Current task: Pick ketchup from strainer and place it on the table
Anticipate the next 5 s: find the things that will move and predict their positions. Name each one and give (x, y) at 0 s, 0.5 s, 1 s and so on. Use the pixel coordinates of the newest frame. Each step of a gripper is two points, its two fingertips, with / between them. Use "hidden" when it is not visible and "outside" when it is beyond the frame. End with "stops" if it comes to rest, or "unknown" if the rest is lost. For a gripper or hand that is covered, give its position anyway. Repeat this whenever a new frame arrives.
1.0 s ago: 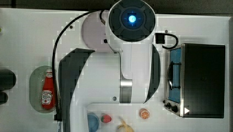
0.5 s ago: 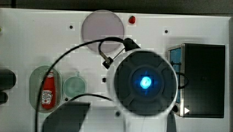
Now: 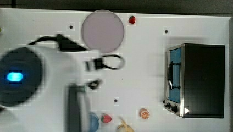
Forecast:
red ketchup bottle: hidden (48, 90) (48, 90) (48, 90) (48, 90) (48, 91) (45, 93) (28, 93) (27, 83) hidden hidden
gripper: (90, 78)/(67, 66) (41, 88)/(18, 86) (31, 96)/(10, 97) (47, 94)/(30, 94) (53, 94)/(37, 94) (55, 94)/(44, 93) (50, 97)/(39, 96) (32, 98)/(19, 95) (25, 95)/(9, 92) (66, 67)/(52, 61) (111, 58)/(100, 49)

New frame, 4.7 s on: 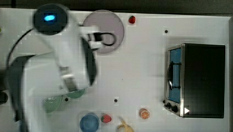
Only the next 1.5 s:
gripper: (88, 61)/(75, 53) (125, 63)/(114, 54) (134, 74)/(125, 66) (128, 77)/(119, 70)

